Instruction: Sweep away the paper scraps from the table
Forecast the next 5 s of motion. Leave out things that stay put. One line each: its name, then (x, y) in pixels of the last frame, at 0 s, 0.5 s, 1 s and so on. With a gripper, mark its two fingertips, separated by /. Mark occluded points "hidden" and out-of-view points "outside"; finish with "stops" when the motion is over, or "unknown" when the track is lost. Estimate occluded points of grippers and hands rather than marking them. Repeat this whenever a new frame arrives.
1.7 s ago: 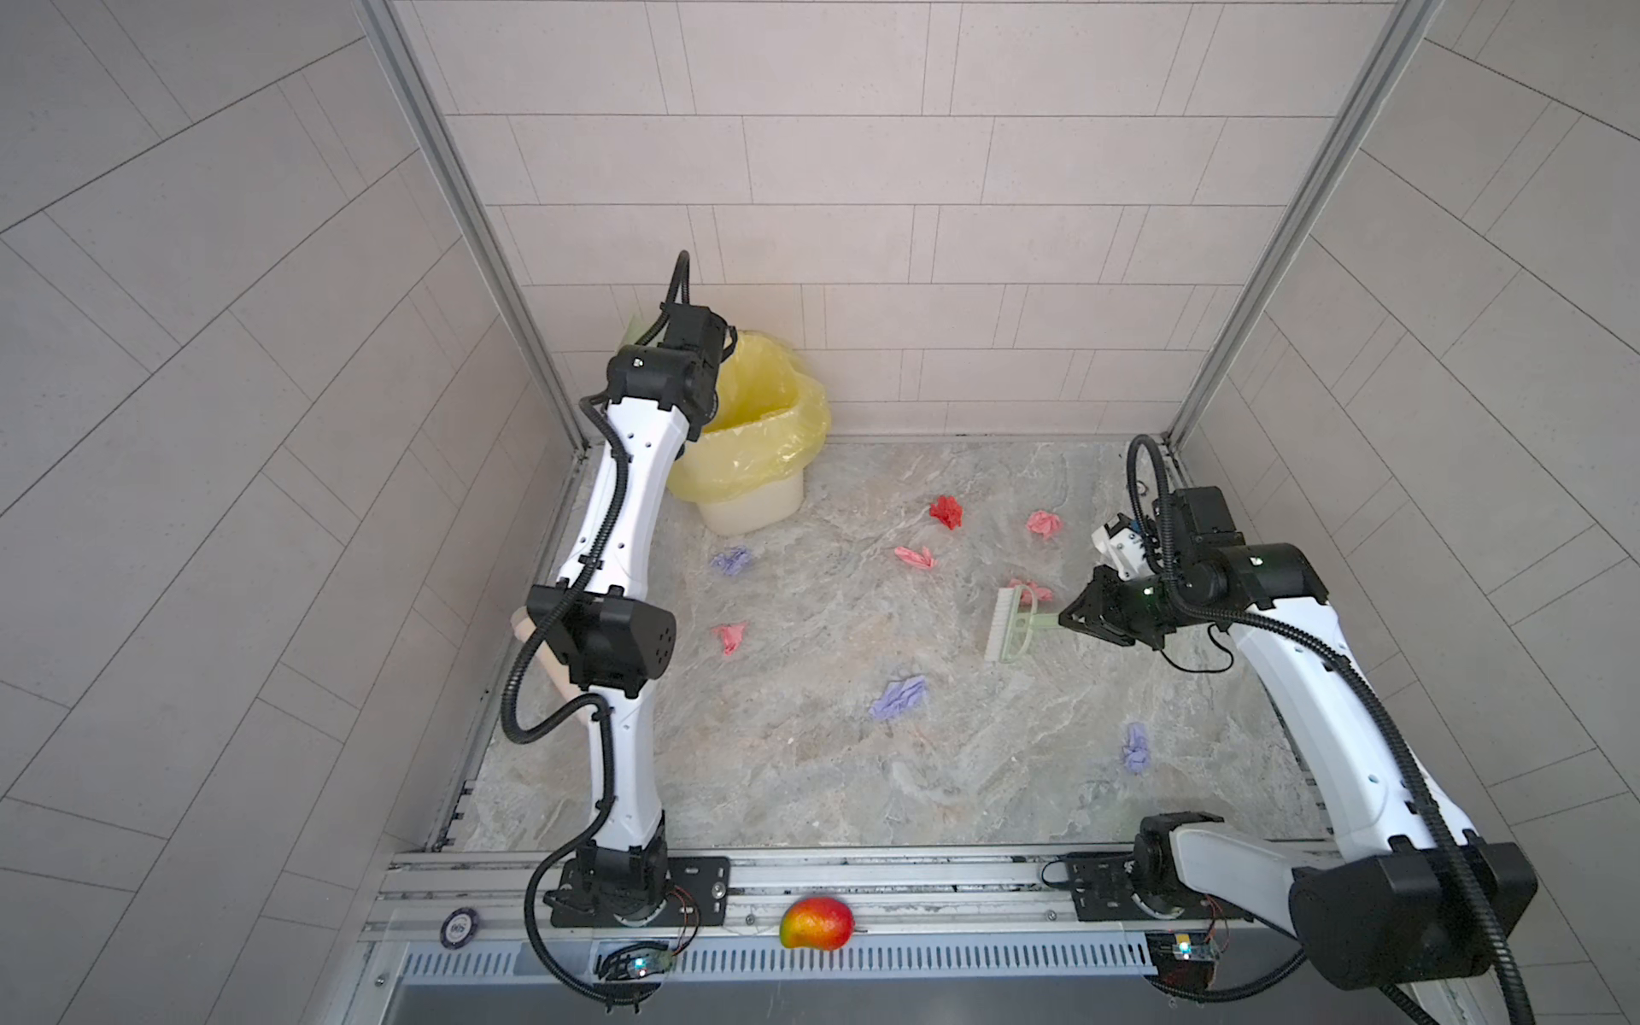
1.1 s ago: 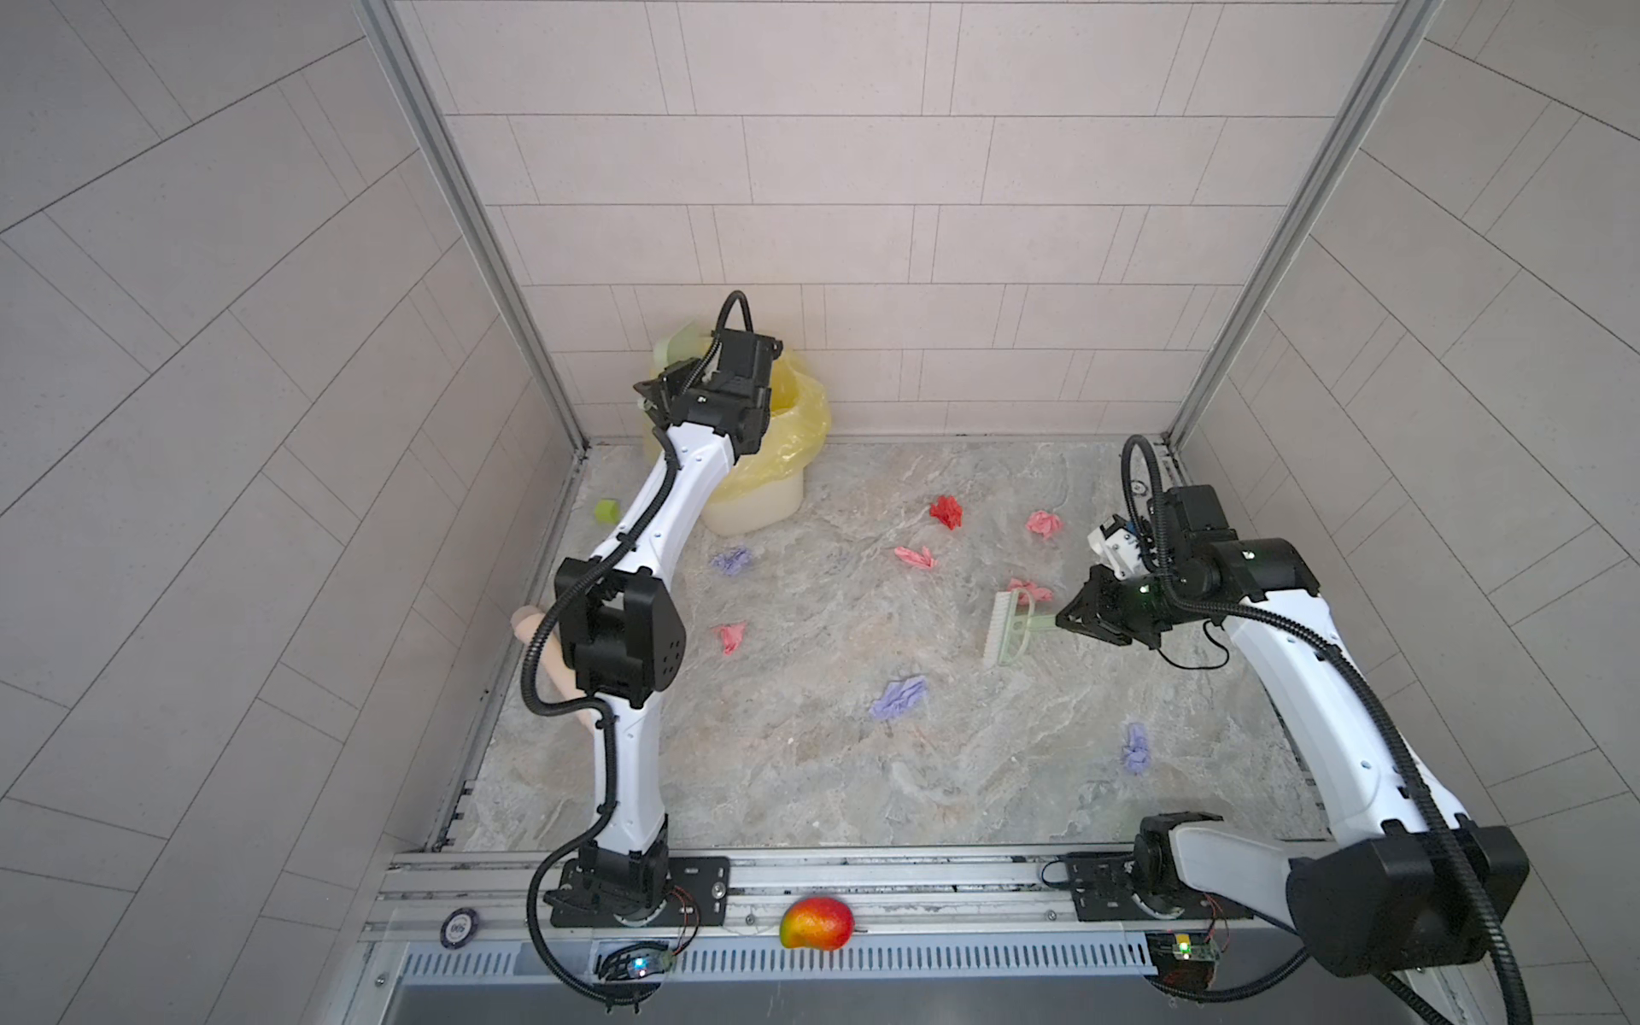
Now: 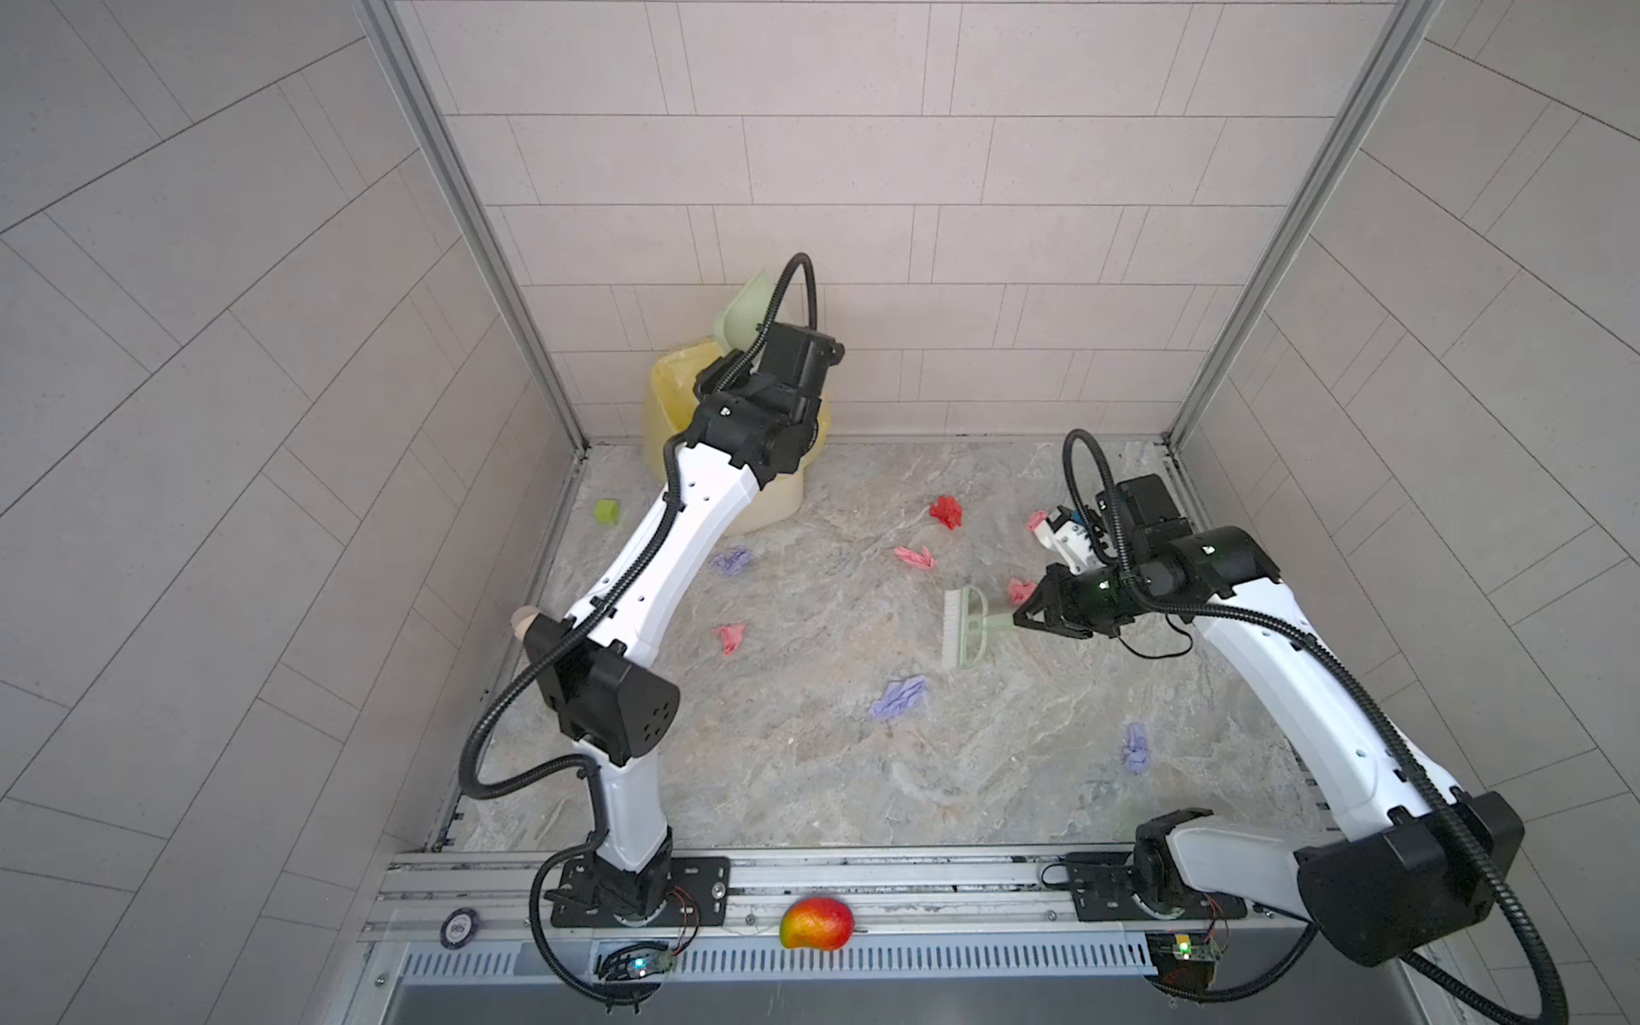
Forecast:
light green dustpan: (748, 323) (786, 437) (823, 551) (864, 625) (902, 695) (914, 714) (921, 716) (926, 718) (928, 720) (930, 718) (903, 657)
green hand brush with white bristles: (974, 623) (958, 650) (943, 678) (995, 685) (1037, 659) (1041, 665) (1023, 660) (1004, 657) (987, 657) (971, 652) (979, 644)
purple paper scrap: (897, 694) (902, 697) (908, 699) (974, 689) (981, 689) (981, 689) (973, 694) (964, 699) (955, 704) (933, 712) (899, 660)
left gripper: (735, 356)/(746, 359) (764, 459)/(772, 465) (793, 563)/(798, 572) (830, 627)/(835, 637) (869, 689)/(869, 699) (880, 701)/(878, 712) (887, 702)/(885, 712) (892, 702)/(890, 712) (895, 702)/(892, 712) (896, 702)/(894, 712) (870, 651)/(871, 660)
right gripper: (1010, 615)/(1012, 625) (988, 636)/(991, 646) (966, 657)/(970, 667) (1015, 662)/(1020, 672) (1051, 639)/(1058, 647) (1049, 647)/(1057, 654) (1031, 643)/(1038, 650) (1012, 639)/(1019, 647) (996, 639)/(1003, 647) (981, 635)/(987, 644) (995, 627)/(999, 637)

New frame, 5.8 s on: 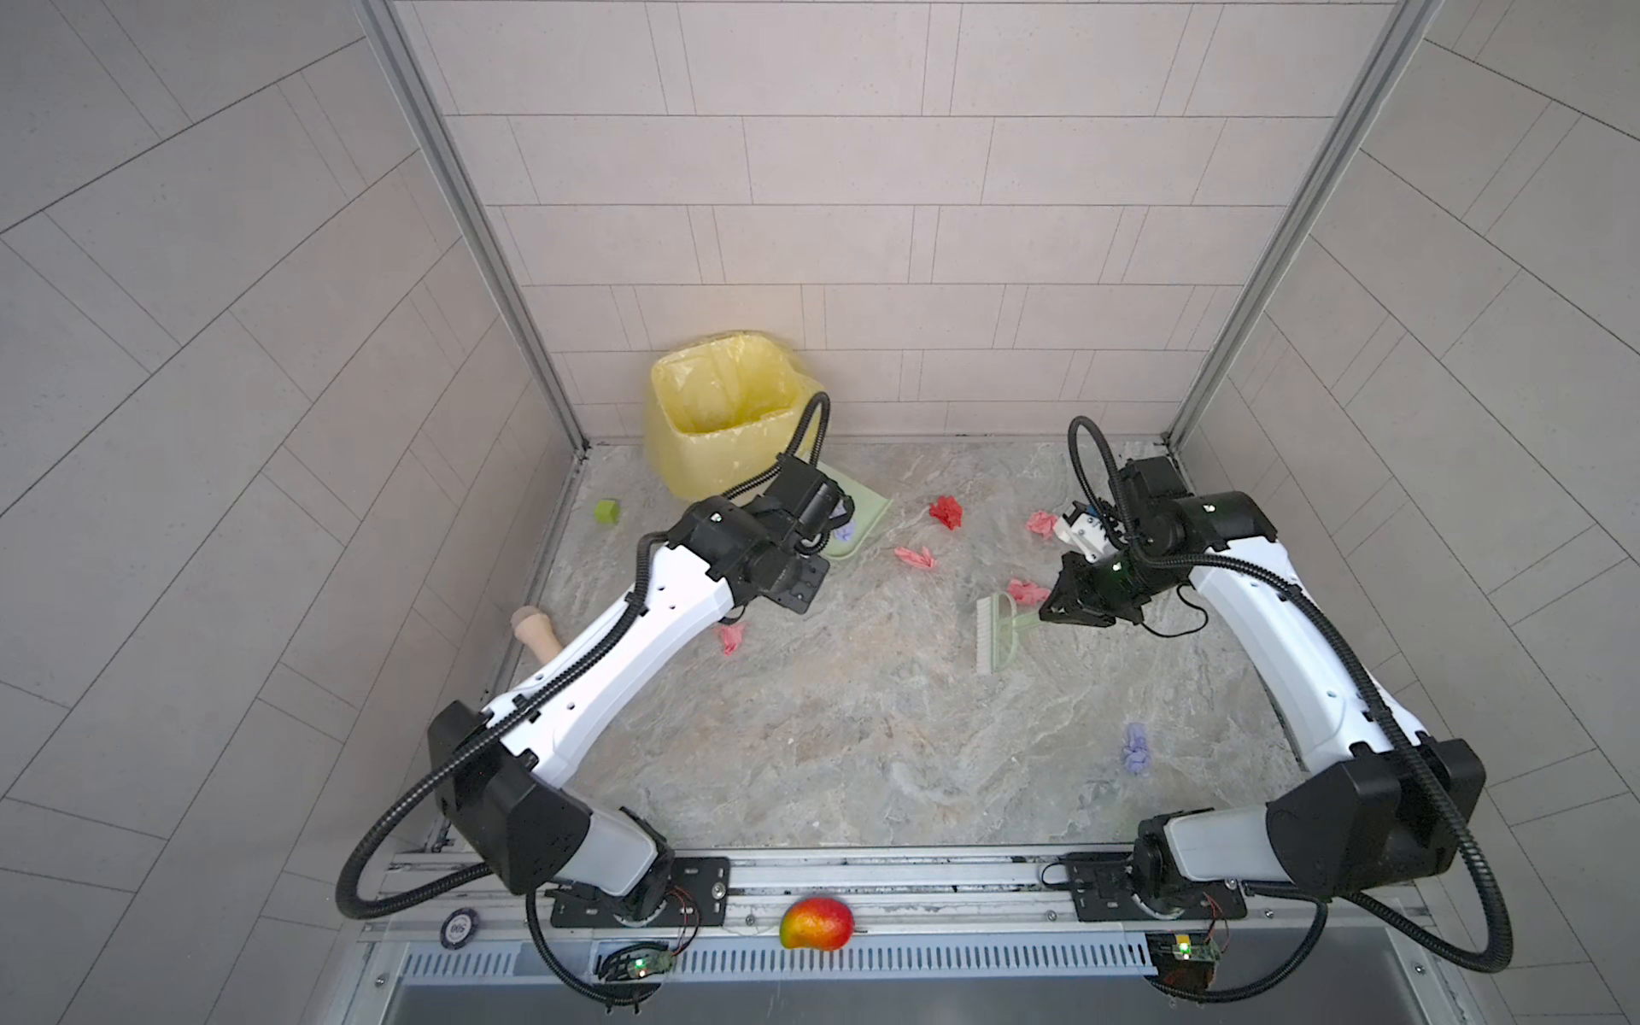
light green dustpan: (840, 518) (738, 430) (684, 379) (671, 354) (688, 352) (700, 363) (693, 343) (769, 333) (869, 469) (901, 586) (925, 641)
green hand brush with white bristles: (1007, 628) (999, 628) (997, 643) (997, 645) (997, 647) (997, 648) (997, 648) (1012, 623) (1089, 577) (1102, 579) (1089, 584)
purple paper scrap: (840, 533) (746, 446) hidden hidden hidden hidden hidden hidden hidden hidden hidden
left gripper: (810, 533)/(817, 541) (717, 454)/(728, 459) (666, 407)/(676, 410) (663, 384)/(673, 383) (678, 381)/(686, 377) (685, 389)/(693, 384) (681, 373)/(689, 368) (753, 364)/(764, 366) (838, 487)/(846, 495) (866, 589)/(869, 599) (889, 633)/(889, 643)
right gripper: (1038, 612)/(1040, 623) (1033, 612)/(1035, 623) (1030, 625)/(1033, 635) (1030, 627)/(1033, 637) (1030, 629)/(1033, 640) (1030, 630)/(1033, 641) (1032, 630)/(1034, 641) (1043, 610)/(1045, 620) (1107, 571)/(1110, 582) (1107, 567)/(1112, 577) (1079, 571)/(1089, 574)

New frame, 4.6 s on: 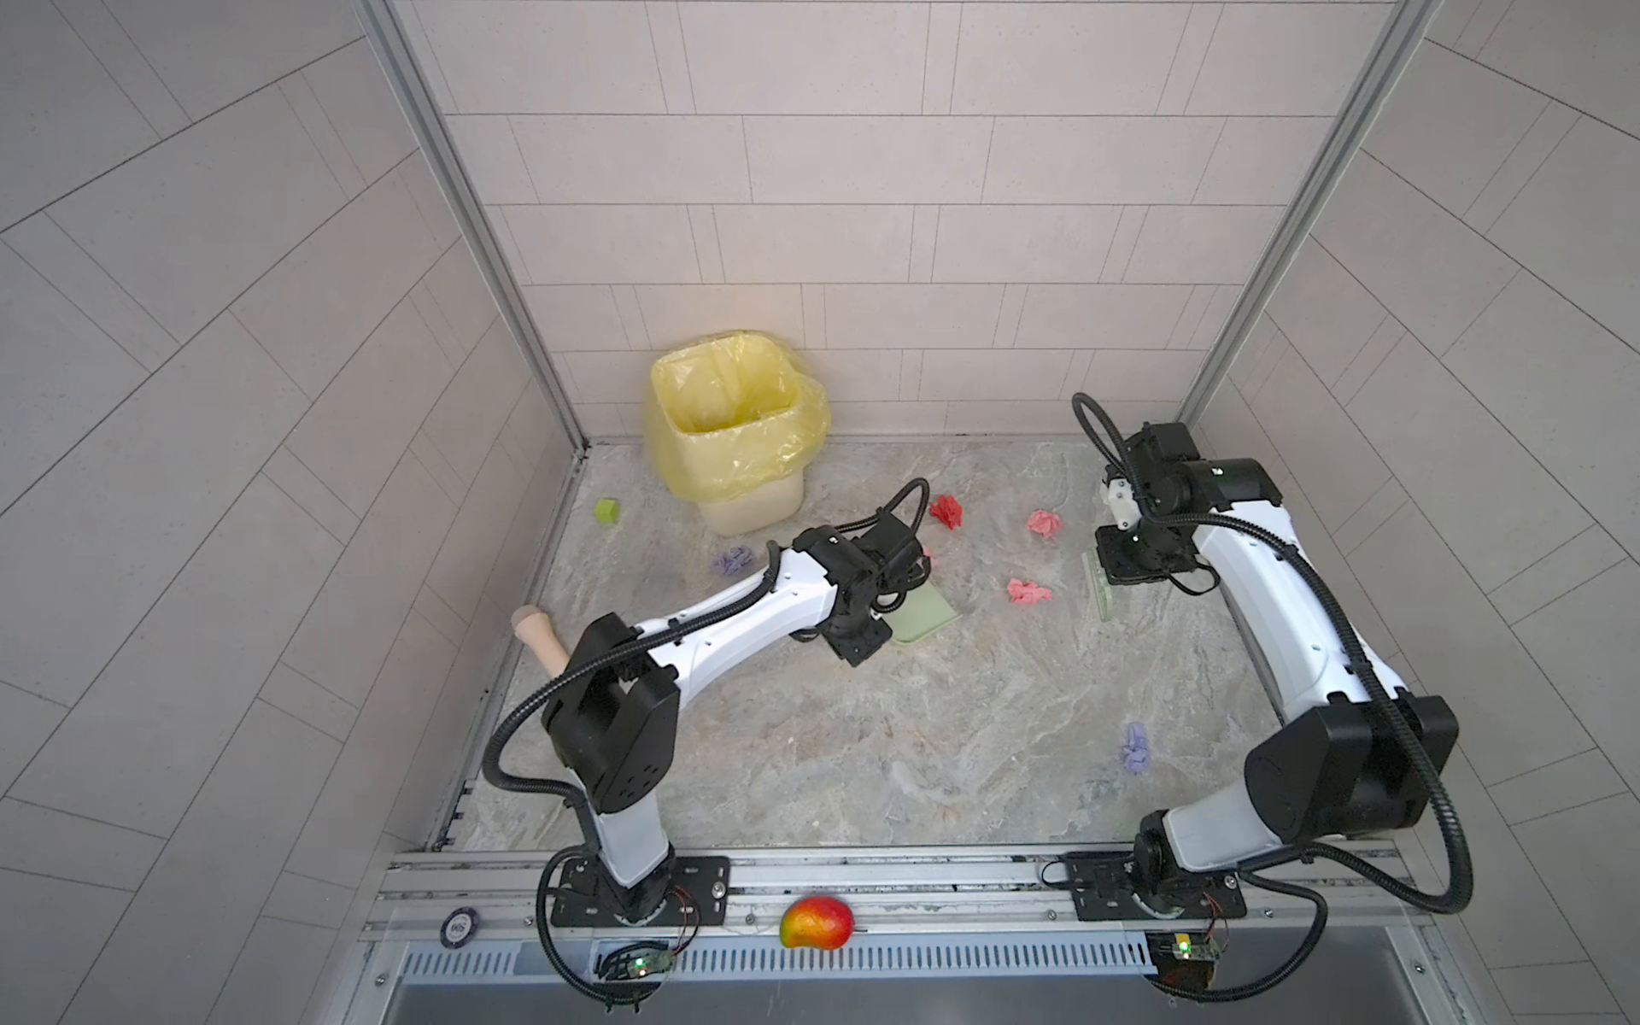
light green dustpan: (907, 610) (926, 643) (932, 656) (931, 654) (928, 649) (932, 648) (937, 646) (938, 646) (938, 648) (933, 641) (923, 604)
green hand brush with white bristles: (1104, 579) (1086, 583) (1069, 578) (1035, 585) (1015, 564) (998, 577) (998, 578) (993, 585) (970, 611) (995, 610) (1010, 610)
pink paper scrap: (1028, 592) (1028, 592) (1028, 592) (997, 596) (987, 597) (987, 597) (982, 601) (975, 609) (936, 645) (927, 645) (924, 605)
left gripper: (871, 610)/(874, 620) (890, 635)/(890, 645) (896, 644)/(894, 654) (897, 644)/(894, 654) (895, 639)/(892, 649) (898, 638)/(896, 648) (904, 634)/(901, 644) (905, 633)/(902, 643) (905, 633)/(902, 643) (900, 631)/(898, 641) (888, 607)/(889, 618)
right gripper: (1107, 566)/(1112, 577) (1076, 571)/(1086, 573) (1059, 569)/(1069, 570) (1029, 577)/(1039, 577) (1012, 557)/(1022, 559) (997, 565)/(1008, 568) (998, 565)/(1009, 567) (995, 570)/(1003, 575) (977, 591)/(984, 599) (1004, 590)/(1011, 598) (1027, 591)/(1033, 601)

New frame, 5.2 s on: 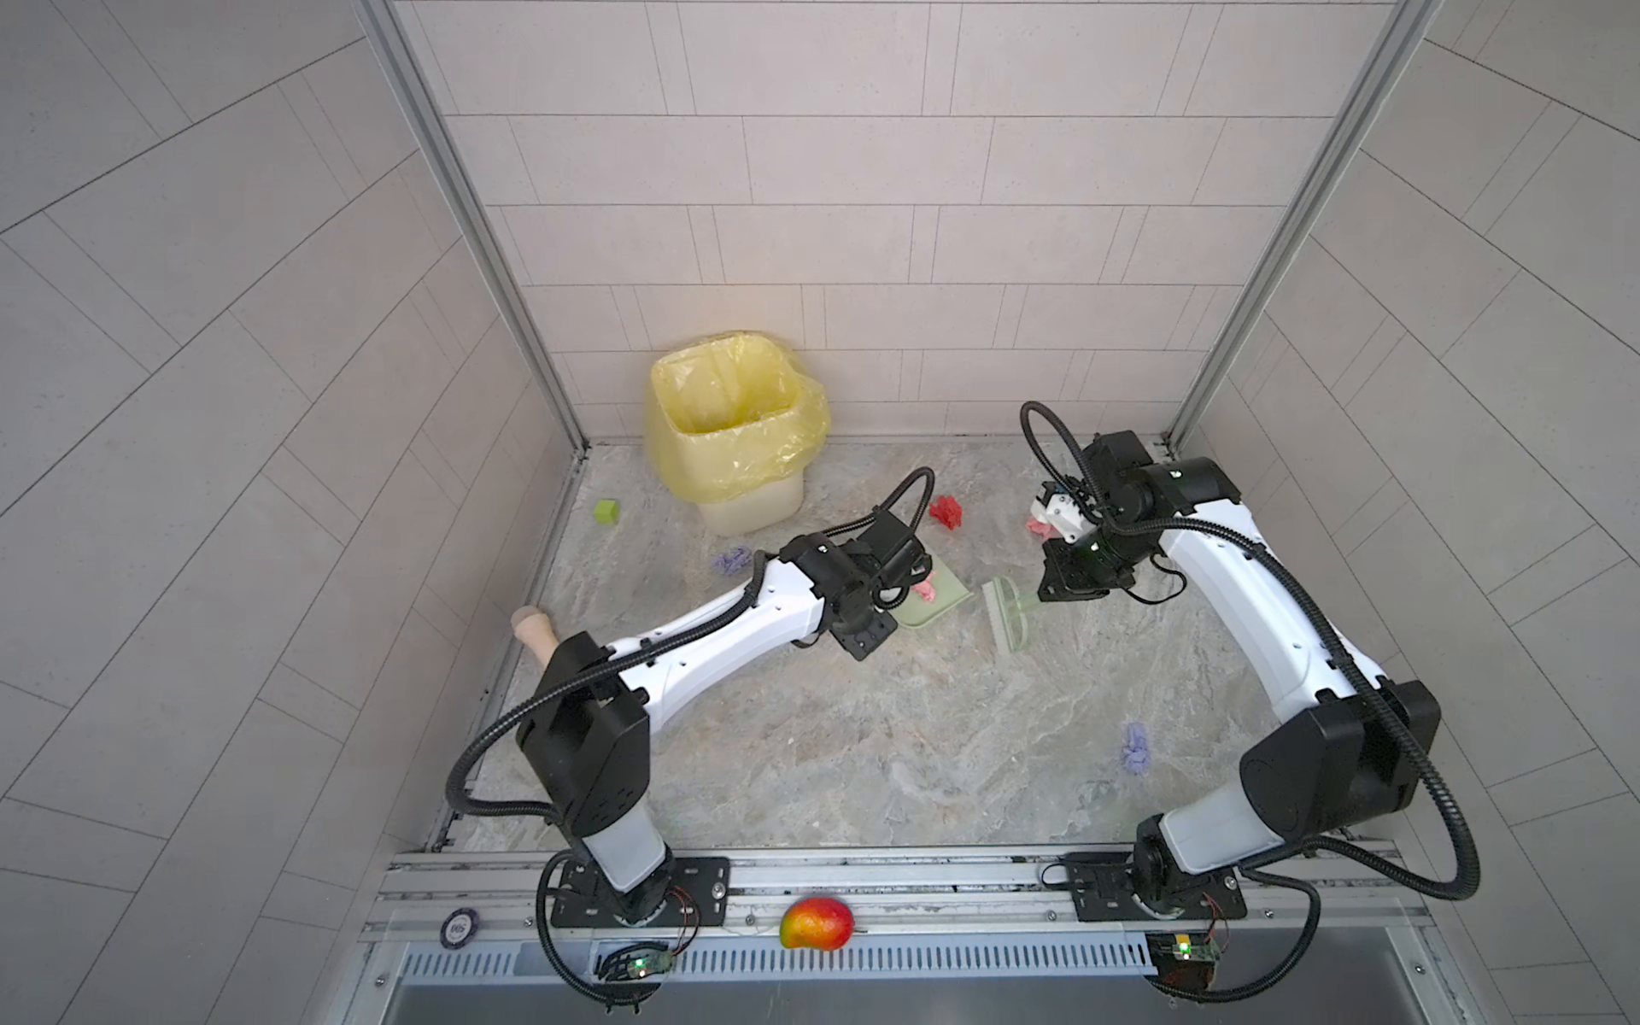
light green dustpan: (920, 592) (835, 499) (734, 434) (683, 392) (662, 354) (656, 344) (682, 355) (683, 358) (700, 345) (749, 380) (838, 479)
green hand brush with white bristles: (1015, 610) (996, 600) (990, 592) (991, 596) (994, 609) (994, 607) (994, 607) (997, 607) (1015, 609) (1075, 641) (1158, 700)
pink paper scrap: (922, 592) (838, 506) (736, 450) hidden hidden hidden hidden hidden hidden hidden hidden
left gripper: (884, 600)/(887, 610) (805, 517)/(812, 524) (708, 457)/(719, 462) (665, 419)/(675, 423) (652, 382)/(662, 384) (656, 374)/(666, 372) (670, 384)/(678, 379) (670, 384)/(677, 378) (687, 376)/(695, 371) (734, 411)/(741, 409) (813, 498)/(819, 503)
right gripper: (1035, 592)/(1040, 602) (1026, 585)/(1030, 595) (1024, 578)/(1026, 588) (1023, 582)/(1027, 592) (1025, 591)/(1030, 602) (1025, 587)/(1028, 597) (1025, 589)/(1028, 599) (1026, 589)/(1030, 600) (1041, 592)/(1045, 602) (1091, 624)/(1097, 632) (1161, 678)/(1170, 683)

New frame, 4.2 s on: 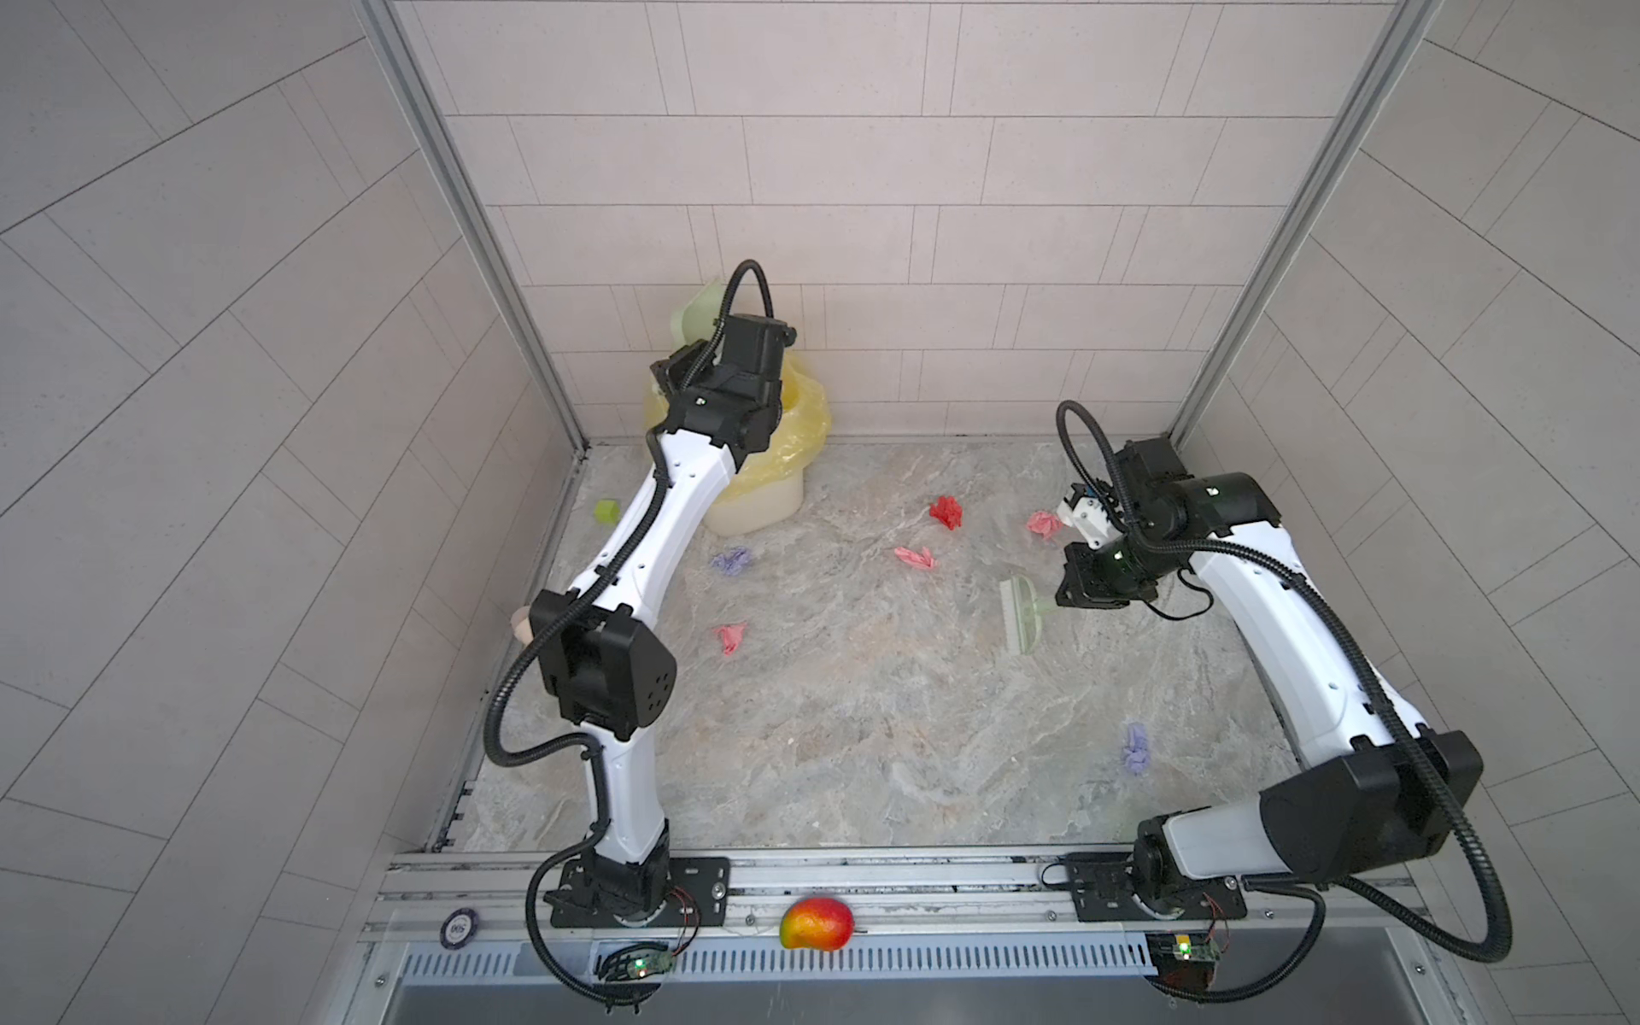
light green dustpan: (702, 328) (791, 426) (879, 524) (907, 589) (909, 611) (914, 633) (930, 677) (949, 726) (967, 735) (982, 735) (984, 735)
green hand brush with white bristles: (1030, 610) (1113, 669) (1197, 727) (1230, 762) (1189, 756) (1123, 729) (1103, 724) (1096, 725) (1085, 721) (1074, 715) (1065, 706)
purple paper scrap: (1135, 748) (1135, 748) (1135, 748) (1135, 748) (1135, 748) (1098, 730) (1078, 726) (1064, 727) (1057, 729) (1051, 731) (1040, 732)
left gripper: (692, 364)/(700, 359) (771, 451)/(778, 453) (850, 539)/(855, 547) (874, 595)/(877, 605) (873, 614)/(876, 625) (878, 634)/(880, 644) (893, 671)/(894, 681) (911, 712)/(909, 722) (930, 717)/(926, 728) (946, 715)/(941, 725) (948, 715)/(943, 725)
right gripper: (1053, 594)/(1058, 605) (1124, 649)/(1131, 656) (1194, 703)/(1204, 707) (1215, 735)/(1225, 735) (1177, 728)/(1188, 730) (1119, 705)/(1130, 707) (1099, 702)/(1109, 705) (1089, 704)/(1099, 709) (1083, 701)/(1092, 706) (1078, 696)/(1085, 702) (1074, 691)/(1081, 699)

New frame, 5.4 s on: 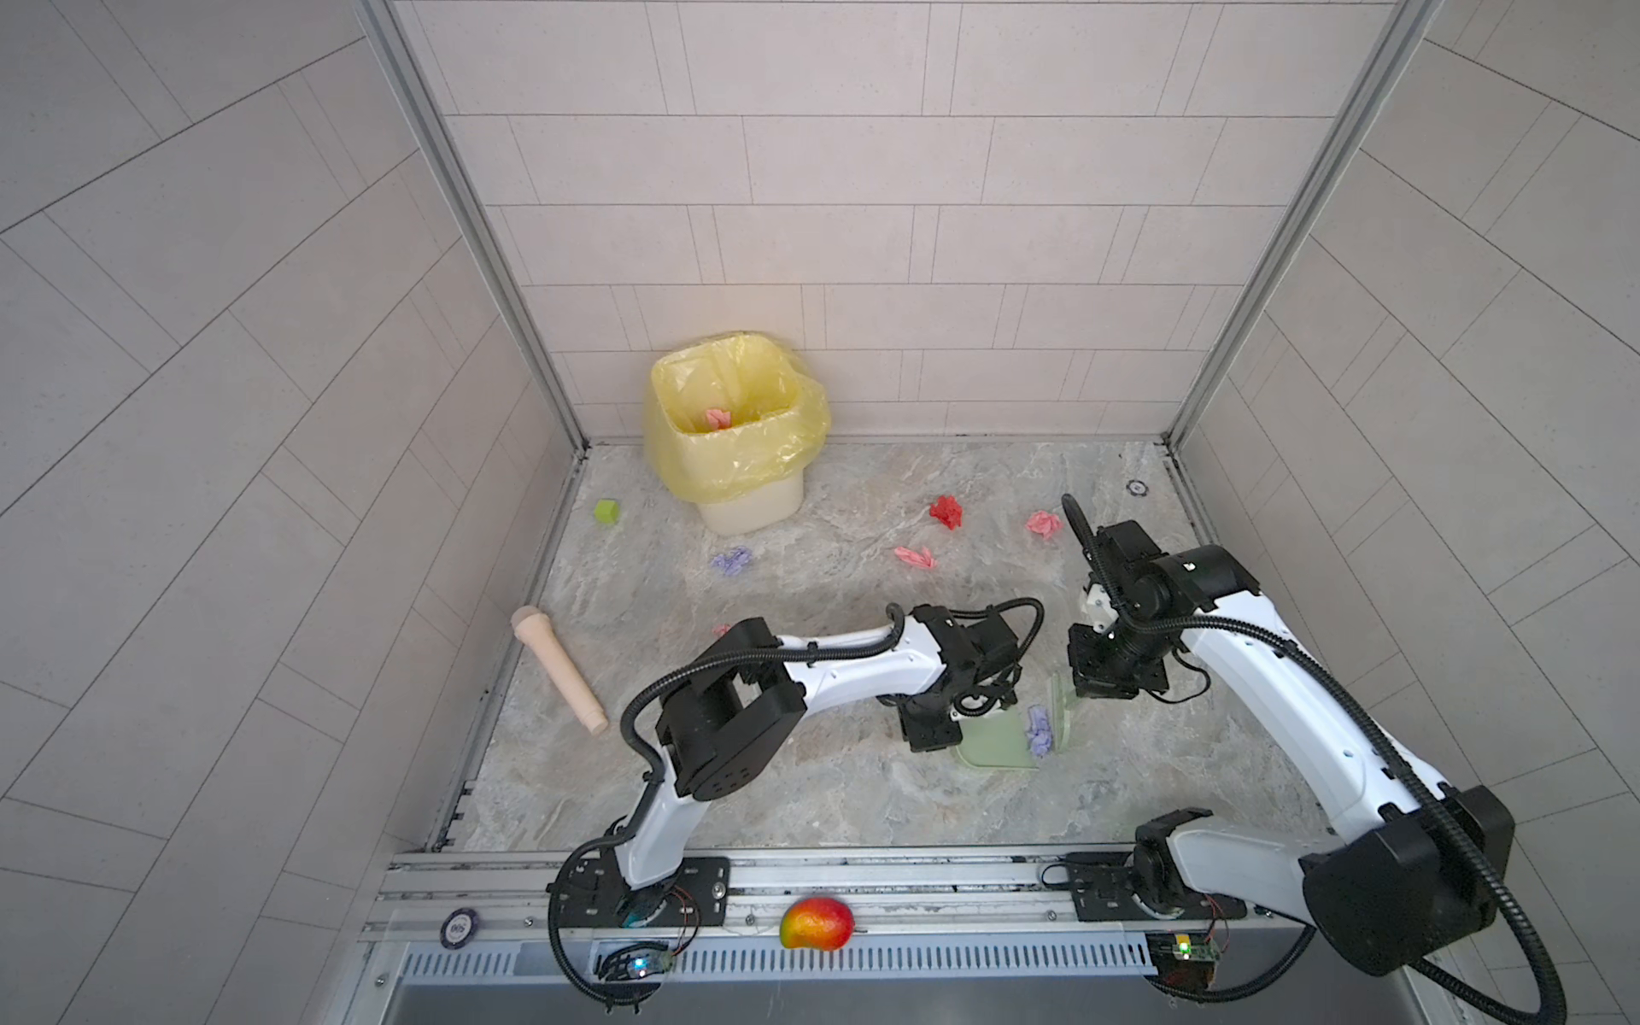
light green dustpan: (984, 735) (984, 735) (941, 662) (898, 589) (840, 512) (730, 429) (674, 374) (668, 345) (692, 364) (707, 372) (697, 361)
green hand brush with white bristles: (1063, 702) (1025, 702) (1033, 683) (1042, 664) (1047, 648) (1040, 648) (1037, 649) (1031, 653) (1022, 651) stops
purple paper scrap: (1038, 730) (989, 730) (942, 661) (894, 591) (833, 518) (741, 448) hidden hidden hidden hidden hidden
left gripper: (948, 715)/(943, 725) (948, 715)/(943, 725) (905, 653)/(904, 662) (862, 590)/(864, 599) (806, 524)/(812, 531) (708, 449)/(718, 454) (659, 402)/(669, 404) (662, 375)/(671, 372) (676, 389)/(684, 384) stops
right gripper: (1074, 687)/(1079, 697) (1045, 679)/(1051, 689) (1055, 666)/(1059, 676) (1064, 653)/(1067, 664) (1070, 643)/(1072, 653) (1063, 643)/(1066, 653) (1062, 643)/(1065, 653) (1057, 642)/(1060, 653) stops

